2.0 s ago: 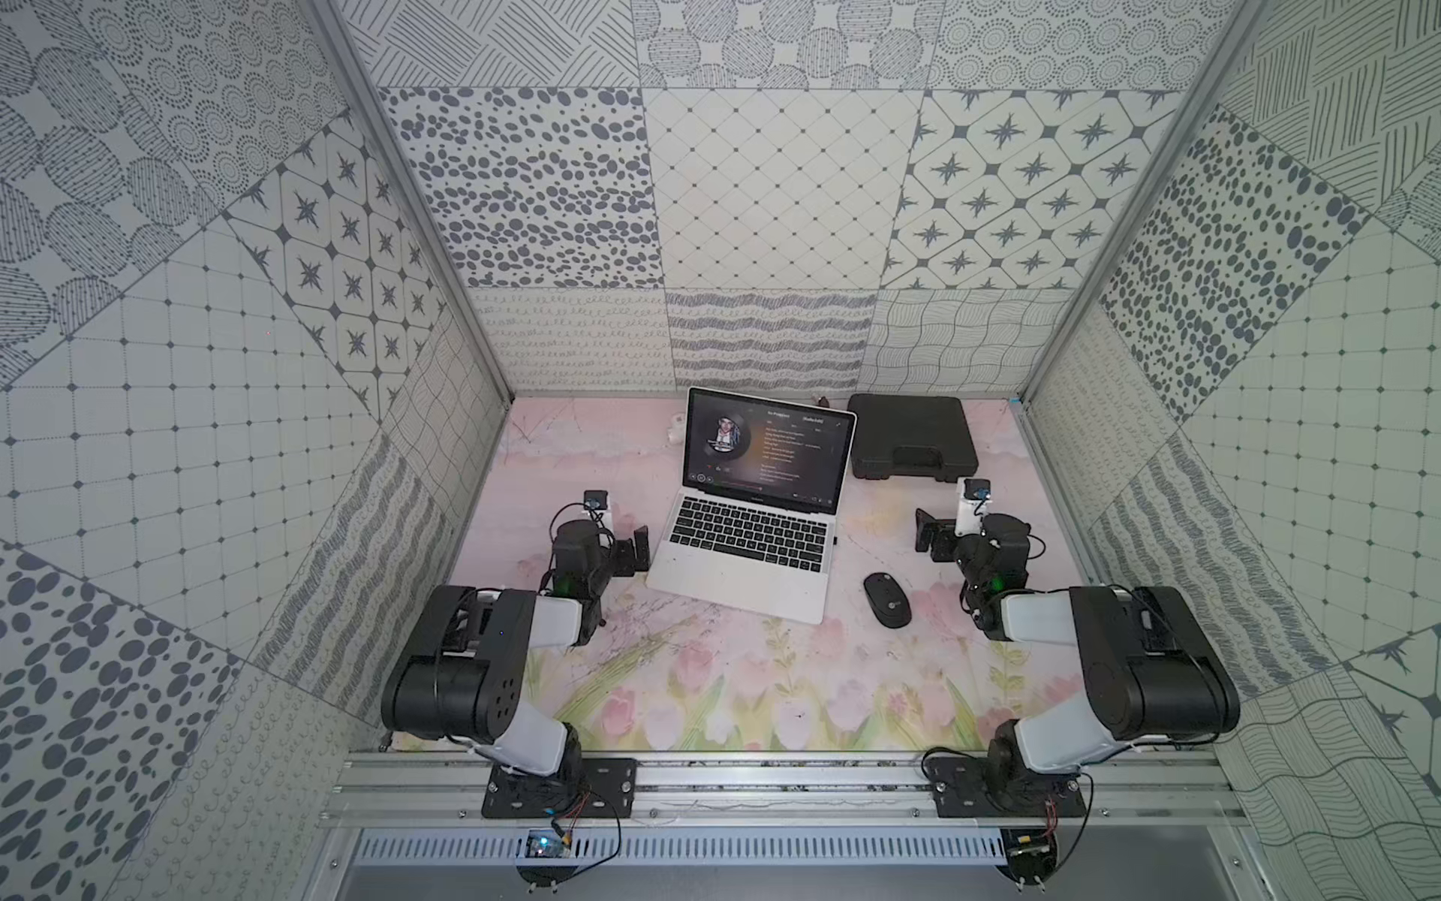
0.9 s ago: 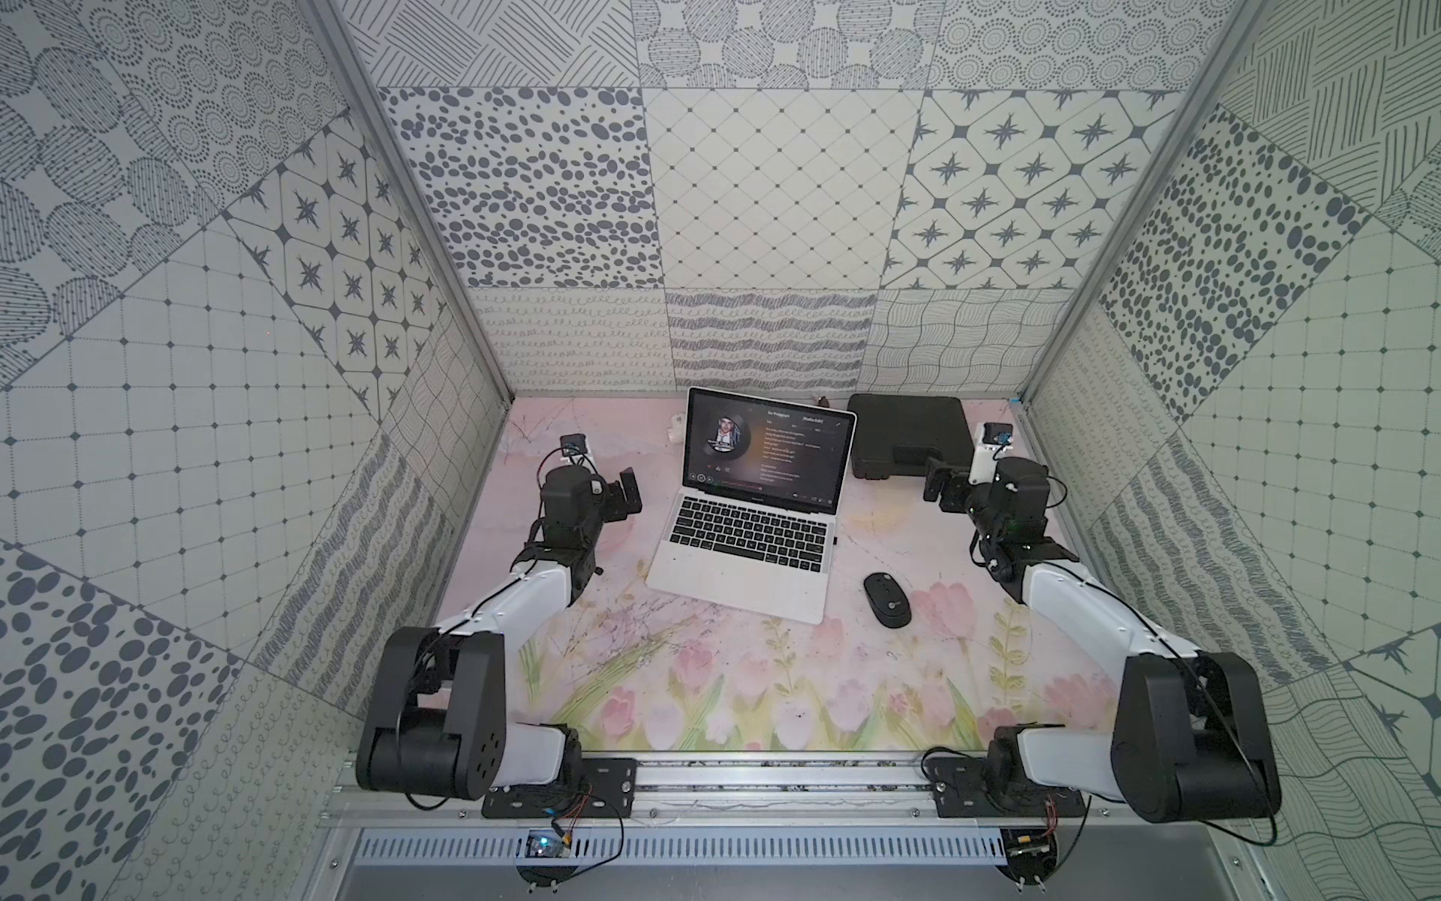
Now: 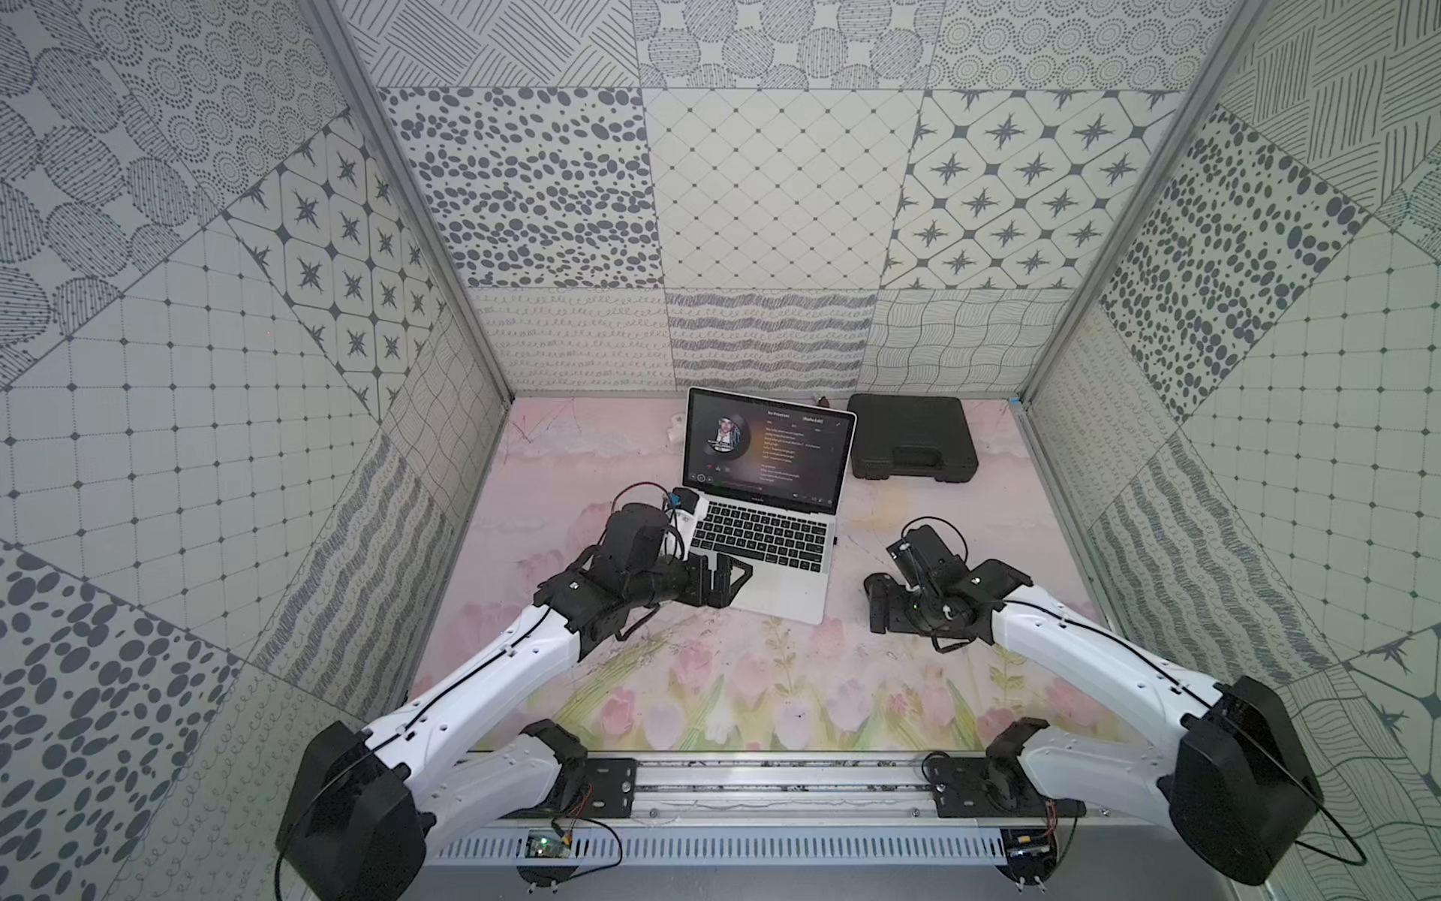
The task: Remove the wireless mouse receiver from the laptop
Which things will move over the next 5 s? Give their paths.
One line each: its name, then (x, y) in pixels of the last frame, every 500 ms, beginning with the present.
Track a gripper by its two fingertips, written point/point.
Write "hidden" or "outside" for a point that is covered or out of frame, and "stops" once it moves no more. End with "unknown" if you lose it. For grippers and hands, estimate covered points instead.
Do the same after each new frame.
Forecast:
black wireless mouse: (887, 599) (880, 601) (869, 604) (858, 607) (845, 595) (831, 574) (817, 558) (802, 567) (788, 576) (777, 581) (780, 570)
robot's left gripper: (704, 561)/(750, 570) (706, 567)/(752, 576) (706, 572)/(751, 580) (707, 577)/(753, 584) (710, 582)/(754, 589) (711, 580)/(755, 588) (736, 552)/(769, 589) (754, 524)/(759, 585) (773, 552)/(761, 604) (771, 573)/(765, 592) (769, 576)/(763, 594)
robot's right gripper: (873, 612)/(930, 617) (864, 615)/(919, 617) (856, 610)/(900, 609) (842, 612)/(886, 610) (844, 589)/(881, 593) (830, 575)/(864, 576) (792, 550)/(807, 565) (795, 555)/(796, 572) (769, 579)/(771, 595) (767, 580)/(769, 598) (796, 518)/(801, 543)

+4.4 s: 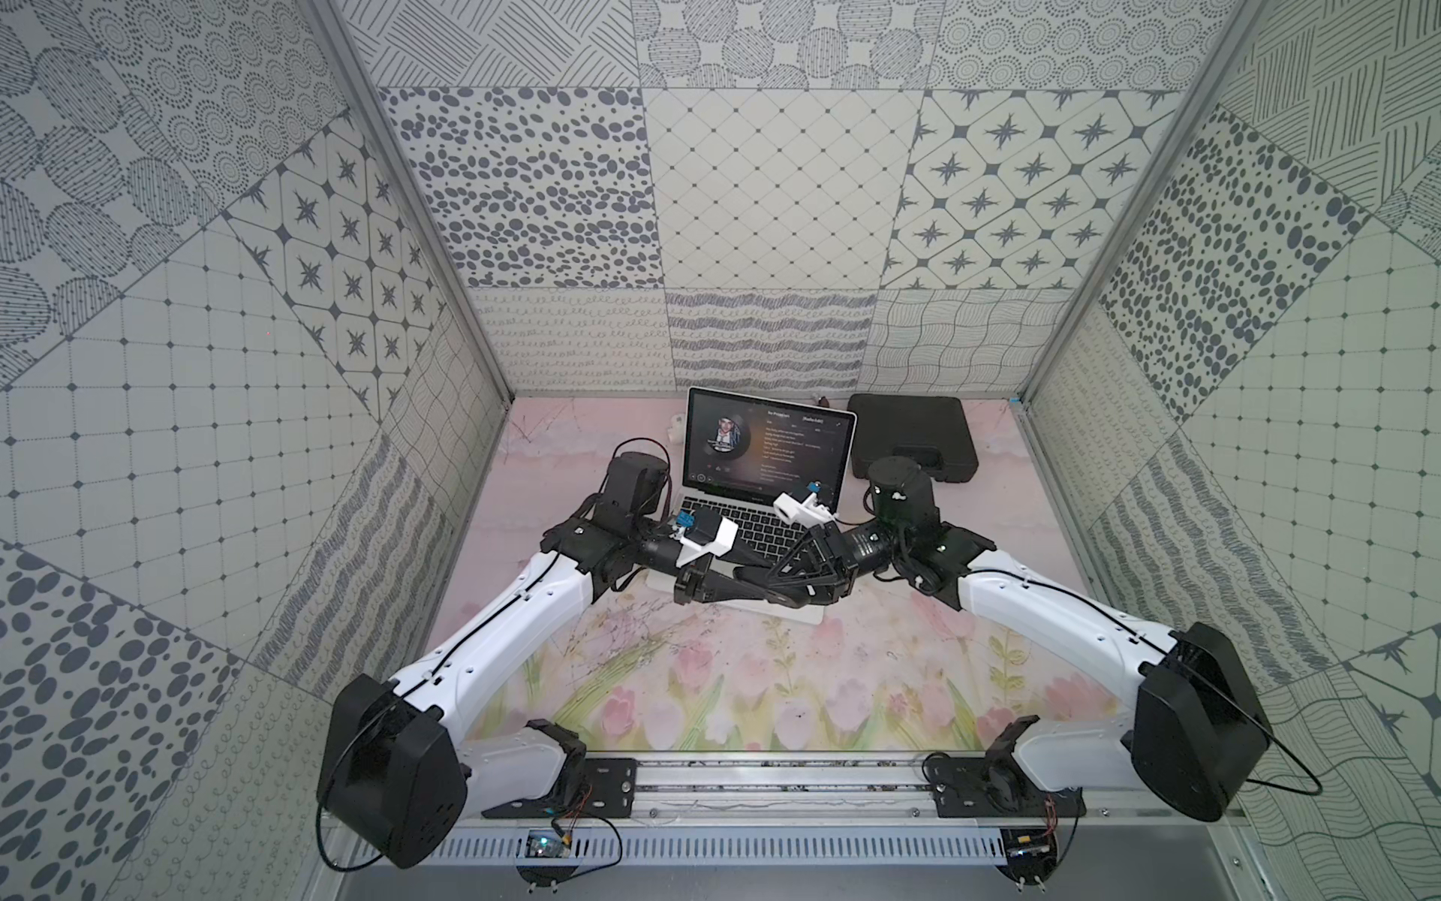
black wireless mouse: (777, 583) (780, 572) (783, 561) (786, 550) stops
robot's left gripper: (771, 569)/(764, 595) (769, 577)/(763, 596) (777, 549)/(778, 557) (779, 540)/(784, 539) stops
robot's right gripper: (767, 579)/(769, 596) (778, 540)/(781, 566) (810, 530)/(833, 527) (799, 564)/(821, 559) (792, 557)/(812, 554) (792, 553)/(805, 552) (791, 537)/(810, 539) (812, 530)/(824, 536) (817, 536)/(826, 541) stops

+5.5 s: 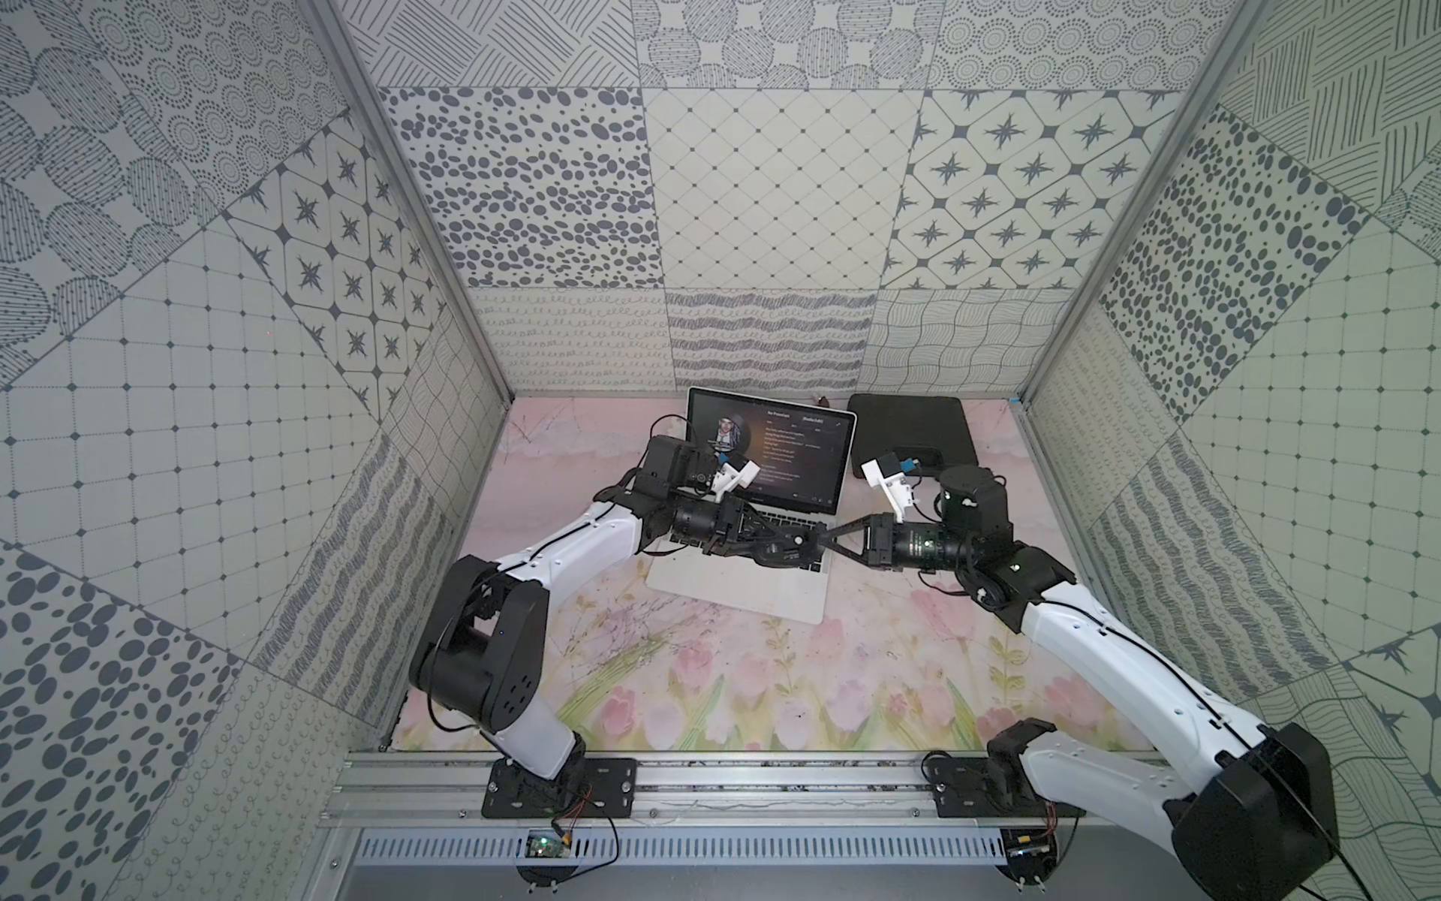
black wireless mouse: (786, 547) (763, 541) (745, 554) (737, 560) (734, 561) (742, 588) (760, 641) stops
black mouse battery cover: (819, 545) (831, 545) (878, 566) hidden hidden (880, 572) stops
robot's left gripper: (779, 545)/(784, 539) (761, 538)/(768, 531) (739, 550)/(748, 545) (733, 560)/(742, 555) (730, 561)/(739, 556) (729, 575)/(738, 570) (756, 645)/(765, 642) (765, 646)/(776, 643) (752, 636)/(773, 629) (709, 578)/(747, 569) (663, 524)/(700, 513)
robot's right gripper: (822, 538)/(822, 539) (835, 541)/(836, 541) (889, 561)/(891, 560) (877, 573)/(878, 572) (873, 582)/(886, 557) (829, 563)/(868, 542) (820, 576)/(854, 572) (818, 573)/(849, 571) (820, 566)/(851, 564) (841, 549)/(866, 557) (852, 543)/(872, 549)

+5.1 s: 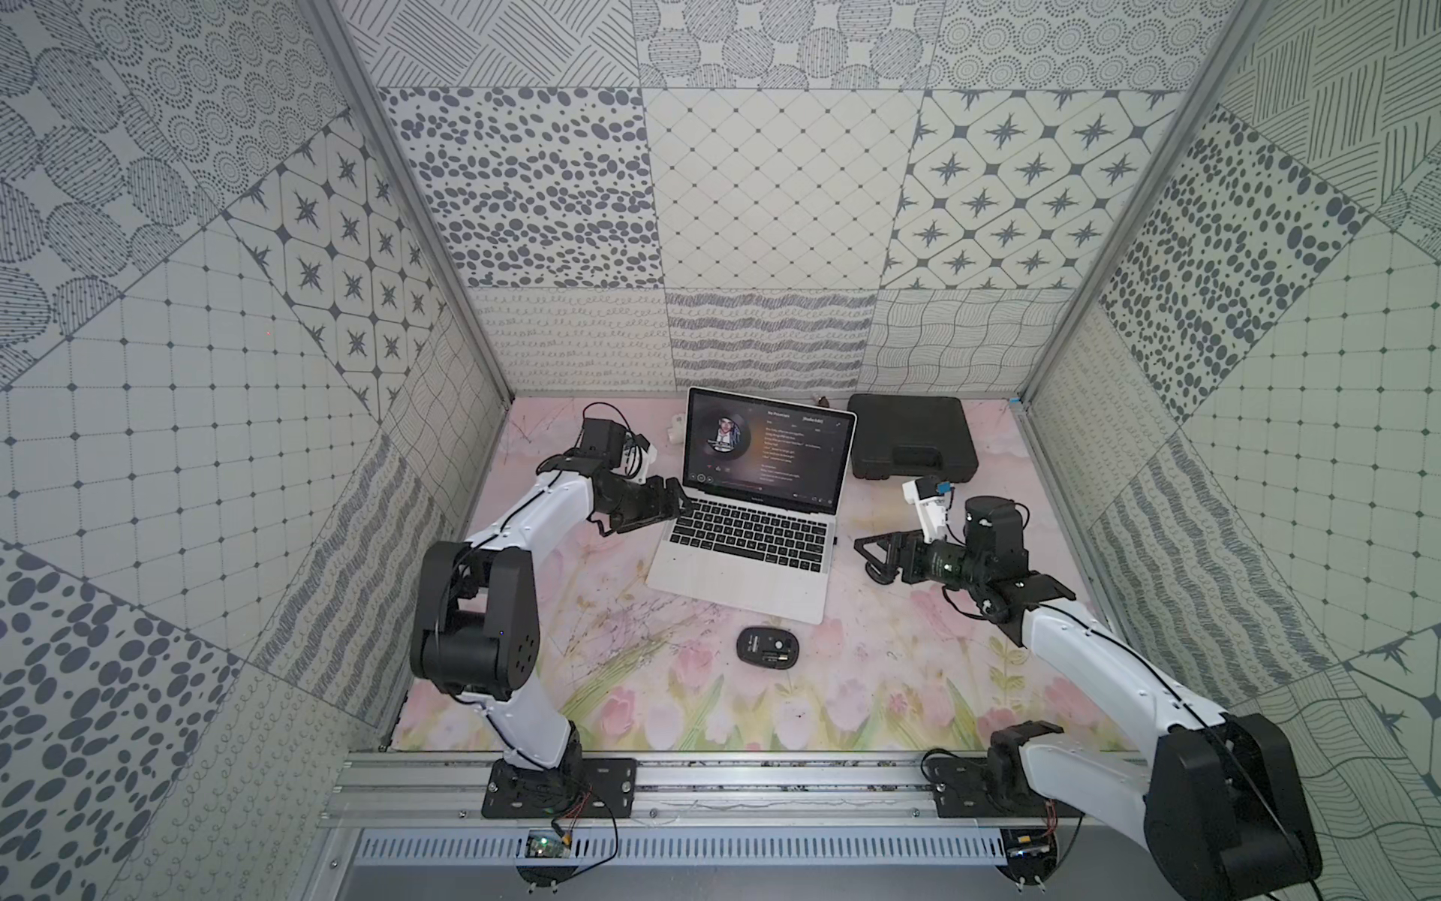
robot's right gripper: (856, 544)/(877, 542) (845, 551)/(862, 529) (849, 571)/(855, 547) (842, 555)/(846, 535) (834, 551)/(837, 536) (835, 546)/(837, 540) (836, 546)/(837, 539) (838, 545)/(839, 539) (845, 546)/(846, 545) (843, 555)/(845, 542) (836, 548)/(838, 535)

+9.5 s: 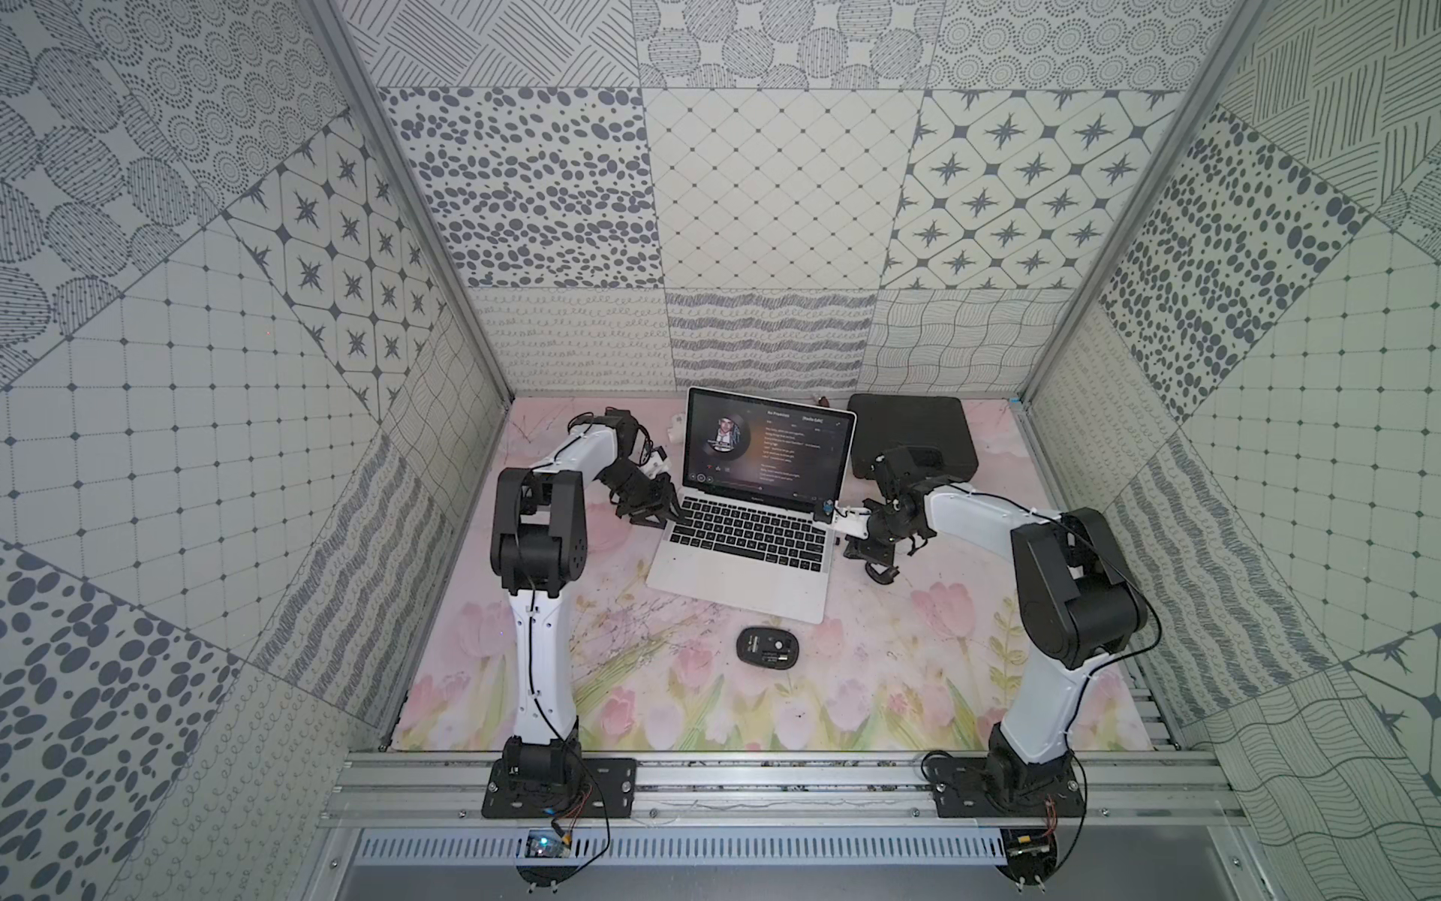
robot's left gripper: (669, 529)/(686, 524) (669, 529)/(686, 524) (669, 529)/(685, 524) (669, 529)/(685, 524) (669, 529)/(685, 524) (669, 529)/(685, 524) (669, 529)/(684, 525) (669, 528)/(686, 523) (671, 519)/(707, 498) (704, 531)/(720, 494) (749, 539)/(764, 525)
robot's right gripper: (846, 556)/(849, 540) (837, 553)/(840, 535) (836, 549)/(839, 532) (837, 548)/(841, 530) (837, 547)/(840, 532) (838, 546)/(839, 539) (842, 545)/(844, 539) (855, 547)/(856, 541) (846, 535)/(848, 528) (810, 540)/(811, 532) (788, 562)/(787, 553)

